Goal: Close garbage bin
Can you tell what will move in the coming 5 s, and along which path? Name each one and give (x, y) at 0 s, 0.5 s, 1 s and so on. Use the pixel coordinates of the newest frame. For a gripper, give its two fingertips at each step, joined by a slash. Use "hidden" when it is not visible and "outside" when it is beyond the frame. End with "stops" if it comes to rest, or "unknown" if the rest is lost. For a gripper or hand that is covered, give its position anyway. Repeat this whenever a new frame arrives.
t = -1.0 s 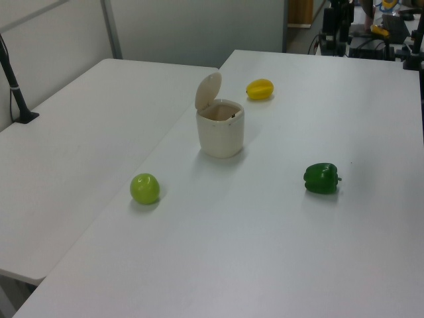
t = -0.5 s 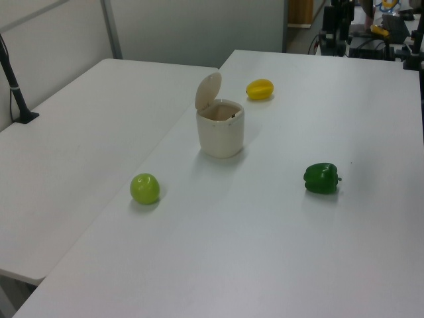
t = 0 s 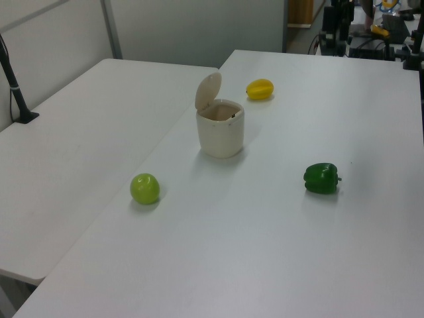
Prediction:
gripper: (344, 41)/(331, 48) (329, 46)/(325, 48) (294, 30)/(293, 30) (251, 34)/(251, 34) (218, 47)/(218, 47) (216, 60)/(216, 60) (214, 72)/(214, 72) (218, 84)/(218, 84) (227, 98)/(227, 98) (228, 105)/(228, 105) (227, 109)/(227, 109)

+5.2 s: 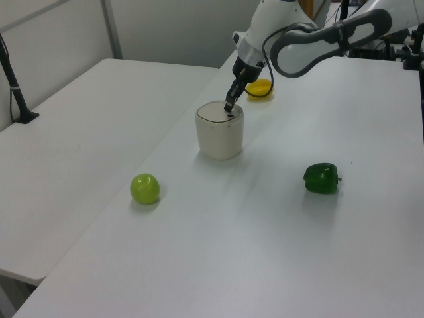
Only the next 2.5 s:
gripper: (227, 110)/(227, 110) (227, 110)/(227, 110) (228, 104)/(228, 104) (261, 84)/(259, 86) (315, 68)/(309, 73) (346, 57)/(335, 67)

